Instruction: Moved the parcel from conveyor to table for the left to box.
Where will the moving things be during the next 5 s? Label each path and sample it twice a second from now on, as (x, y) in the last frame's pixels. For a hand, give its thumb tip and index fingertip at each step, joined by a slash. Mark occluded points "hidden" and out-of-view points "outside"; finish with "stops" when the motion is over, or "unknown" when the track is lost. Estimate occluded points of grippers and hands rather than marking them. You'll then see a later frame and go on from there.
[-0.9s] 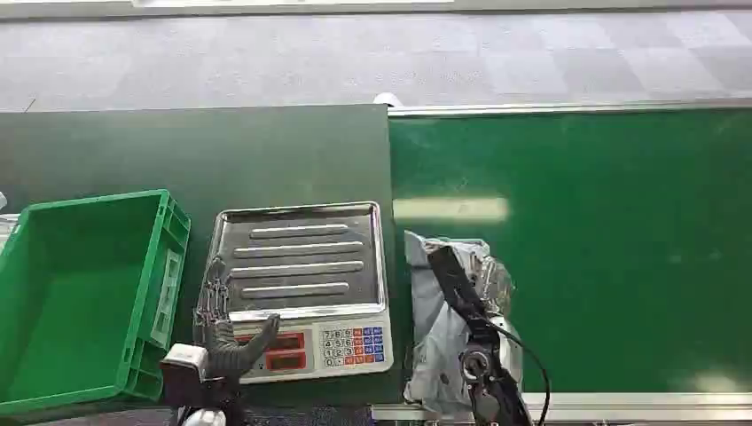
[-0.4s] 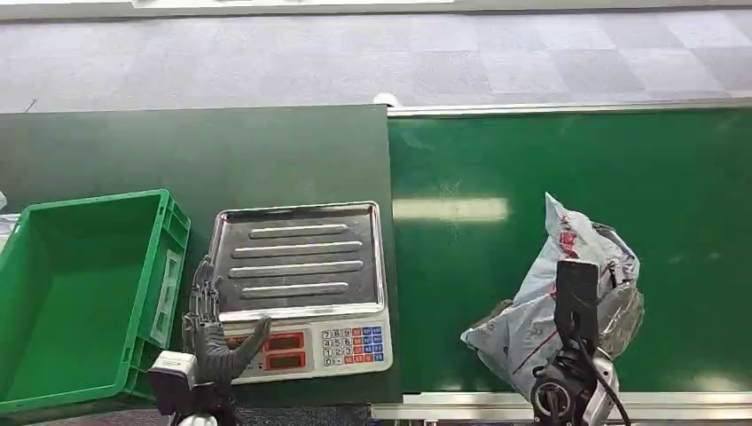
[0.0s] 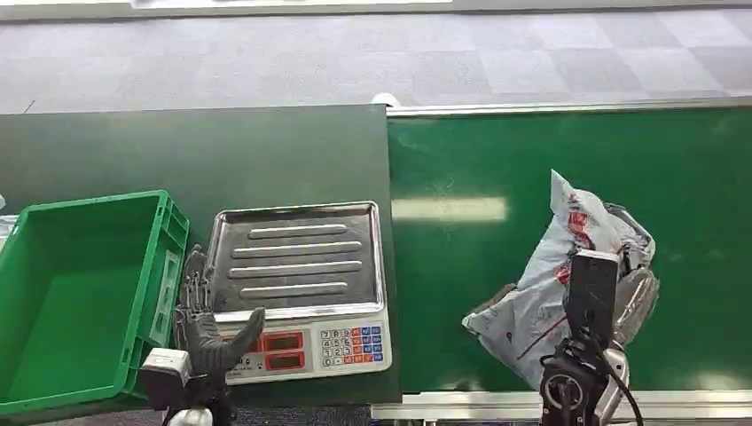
grey plastic parcel with red print: (557, 288) (486, 167) (341, 179) (328, 206) (315, 234) (308, 250) (311, 247) (324, 240) (331, 243) (264, 248) (152, 249)
left robot hand: (259, 311)/(197, 248) (224, 260)/(133, 192) (173, 232)/(46, 169) (192, 241)/(79, 174) (212, 250)/(113, 179) (243, 264)/(169, 190) (284, 264)/(253, 206) (306, 244)/(297, 216) (309, 242)/(298, 224) (224, 249)/(210, 224) (89, 256)/(70, 221)
right robot hand: (579, 246)/(611, 208) (519, 121)/(524, 60) (345, 117)/(321, 71) (322, 145)/(324, 84) (299, 173)/(327, 97) (313, 183)/(367, 99) (395, 179)/(481, 98) (432, 188)/(534, 108) (429, 193)/(531, 111) (418, 215)/(506, 140) (399, 250)/(465, 185)

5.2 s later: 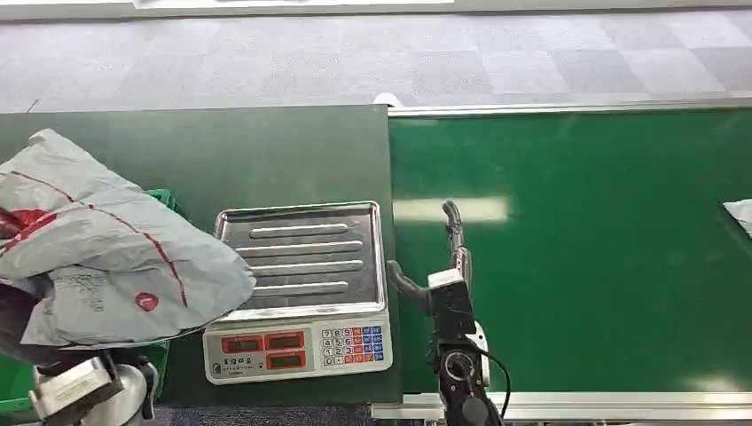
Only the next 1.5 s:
left robot hand: (35, 259)/(14, 220) (46, 246)/(23, 221) (57, 234)/(33, 222) (68, 221)/(42, 222)
right robot hand: (391, 264)/(449, 204) (394, 268)/(451, 211) (396, 271)/(454, 218) (398, 275)/(456, 225)

